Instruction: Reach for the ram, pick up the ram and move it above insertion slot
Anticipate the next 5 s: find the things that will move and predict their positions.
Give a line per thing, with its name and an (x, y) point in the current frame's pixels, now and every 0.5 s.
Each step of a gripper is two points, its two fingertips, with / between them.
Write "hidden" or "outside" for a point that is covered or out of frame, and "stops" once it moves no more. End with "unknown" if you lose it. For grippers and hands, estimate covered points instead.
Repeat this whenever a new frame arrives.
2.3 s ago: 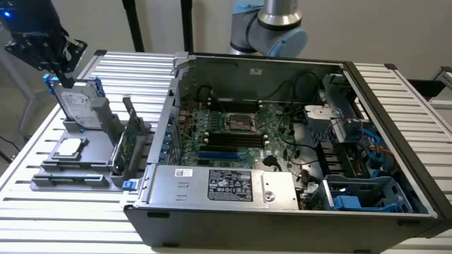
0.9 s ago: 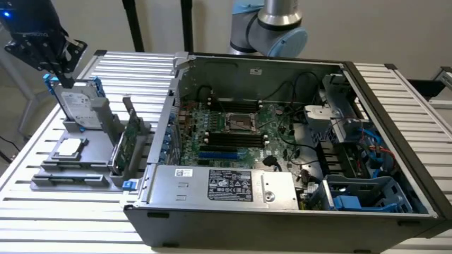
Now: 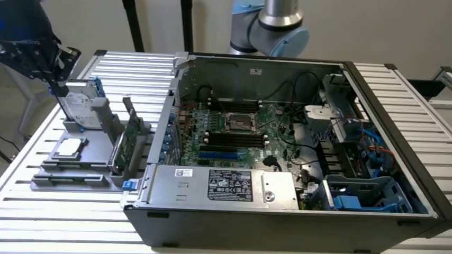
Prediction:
black robot gripper: (61, 97)/(65, 95) (55, 104)/(60, 102) (50, 111)/(54, 109) (45, 119)/(49, 116) (42, 124)/(46, 121) stops

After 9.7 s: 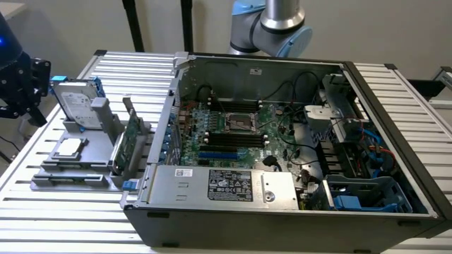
black robot gripper: (40, 126)/(44, 123) (40, 126)/(44, 123) (40, 126)/(44, 123) (40, 126)/(44, 123) (40, 127)/(44, 123) (40, 129)/(45, 123) (38, 133)/(47, 121) (40, 136)/(49, 123) (43, 139)/(52, 127) (45, 143)/(54, 130) (48, 146)/(56, 133)

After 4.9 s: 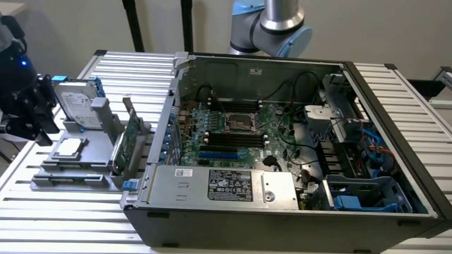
black robot gripper: (47, 145)/(56, 133) (50, 148)/(58, 136) (53, 152)/(61, 139) (55, 155)/(63, 142) (58, 158)/(65, 145) (60, 162)/(67, 148) (62, 166)/(69, 152) (63, 171)/(70, 157) (64, 175)/(71, 162) (66, 177)/(73, 165) (69, 180)/(74, 167)

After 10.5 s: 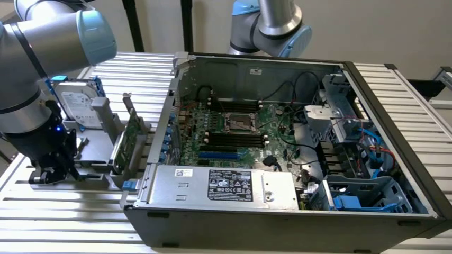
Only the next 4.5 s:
green RAM stick: (69, 179) (66, 176) (64, 173) (62, 169) (58, 162) (55, 155) (54, 148) (54, 139) (55, 130) (56, 123)
black robot gripper: (76, 179)/(78, 176) (74, 176)/(75, 173) (71, 173)/(73, 170) (68, 169)/(70, 166) (65, 162)/(67, 159) (61, 156)/(64, 152) (60, 148)/(62, 145) (61, 139)/(63, 136) (63, 131)/(65, 127) (66, 123)/(68, 120)

